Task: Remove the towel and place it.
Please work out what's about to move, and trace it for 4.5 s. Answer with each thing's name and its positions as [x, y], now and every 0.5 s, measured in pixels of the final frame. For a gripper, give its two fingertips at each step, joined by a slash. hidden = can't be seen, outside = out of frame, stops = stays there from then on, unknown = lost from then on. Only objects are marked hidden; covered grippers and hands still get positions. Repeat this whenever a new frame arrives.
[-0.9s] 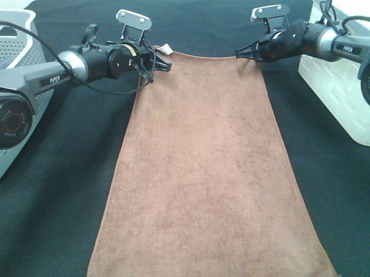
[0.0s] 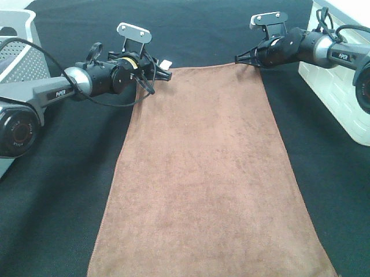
left gripper: [154, 68]/[156, 69] [146, 66]/[162, 70] [141, 42]/[159, 46] outside outside outside outside outside outside outside
right gripper: [243, 62]/[246, 62] [245, 60]/[254, 61] [243, 40]/[253, 39] outside outside outside outside outside outside outside

